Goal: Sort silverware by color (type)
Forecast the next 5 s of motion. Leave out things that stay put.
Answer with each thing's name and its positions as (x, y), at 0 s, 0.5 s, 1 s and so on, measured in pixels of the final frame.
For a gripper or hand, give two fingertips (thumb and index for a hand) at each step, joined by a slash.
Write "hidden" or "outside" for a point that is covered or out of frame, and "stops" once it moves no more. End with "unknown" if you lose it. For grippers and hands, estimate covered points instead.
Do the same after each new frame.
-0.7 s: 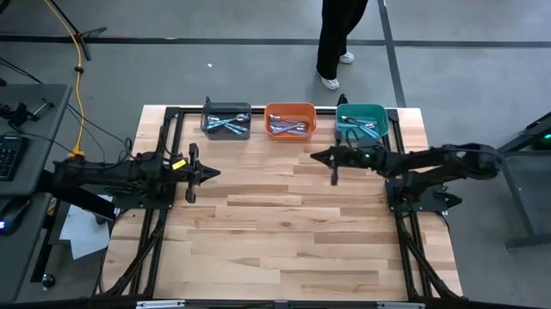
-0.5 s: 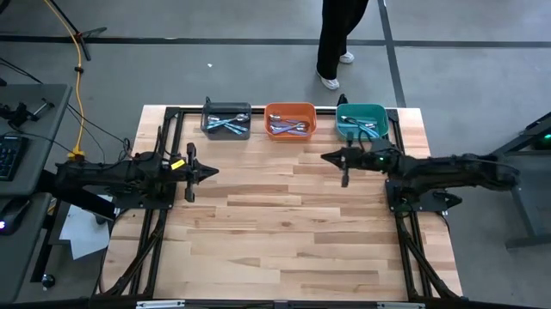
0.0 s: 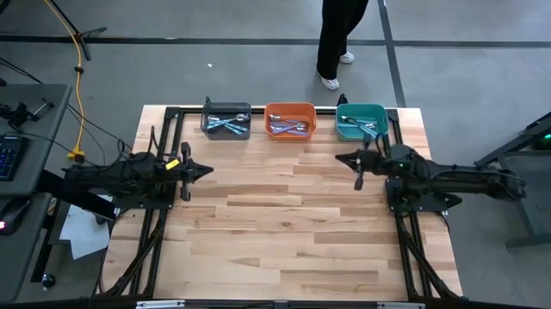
hand on the left: outside outside outside outside outside outside outside (37, 287)/(11, 276) (19, 303)/(9, 280) (29, 297)/(9, 281) (29, 257)/(8, 238)
hand on the right: outside outside outside outside outside outside outside (549, 100)/(548, 92) outside outside (471, 33)/(465, 39)
robot's right gripper: (335, 156)/(335, 156) (344, 161)/(344, 161) (349, 157)/(349, 157) stops

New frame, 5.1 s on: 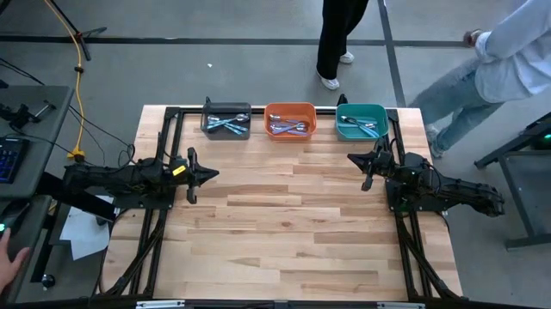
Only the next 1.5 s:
hand on the left: (28, 249)/(8, 229) (24, 244)/(9, 225) (20, 240)/(11, 221) (16, 235)/(12, 216)
hand on the right: (471, 33)/(465, 39) (423, 30)/(421, 35) (375, 27)/(377, 31) (327, 23)/(332, 27)

